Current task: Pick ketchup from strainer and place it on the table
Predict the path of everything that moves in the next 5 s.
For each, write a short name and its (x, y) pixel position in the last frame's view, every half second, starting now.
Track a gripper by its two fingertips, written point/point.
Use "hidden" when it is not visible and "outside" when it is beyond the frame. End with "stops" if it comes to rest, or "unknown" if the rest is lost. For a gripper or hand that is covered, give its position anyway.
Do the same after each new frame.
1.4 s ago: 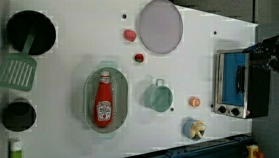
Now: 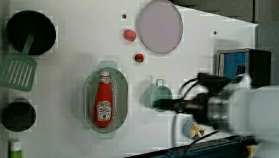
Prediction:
red ketchup bottle: (103, 100) (103, 100) (103, 100) (103, 100) (103, 100) (104, 98) (114, 99) (136, 88) (175, 63) (214, 53) (220, 66)
black robot gripper: (153, 103)/(154, 106) (127, 109)/(128, 113) (106, 114)/(107, 118) (100, 113)/(101, 116) (95, 109)/(96, 112) (94, 105)/(96, 108) (103, 105)/(104, 109) (123, 94)/(125, 97) (163, 67)/(167, 73) (204, 53)/(215, 64) (212, 64)/(224, 76)

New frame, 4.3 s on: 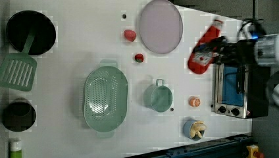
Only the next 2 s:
red ketchup bottle: (205, 48) (228, 61) (206, 74) (183, 81) (180, 85)
black robot gripper: (195, 49)/(204, 59) (219, 59)/(232, 72) (200, 72)/(208, 84) (176, 79)/(186, 91) (184, 76)/(193, 89)

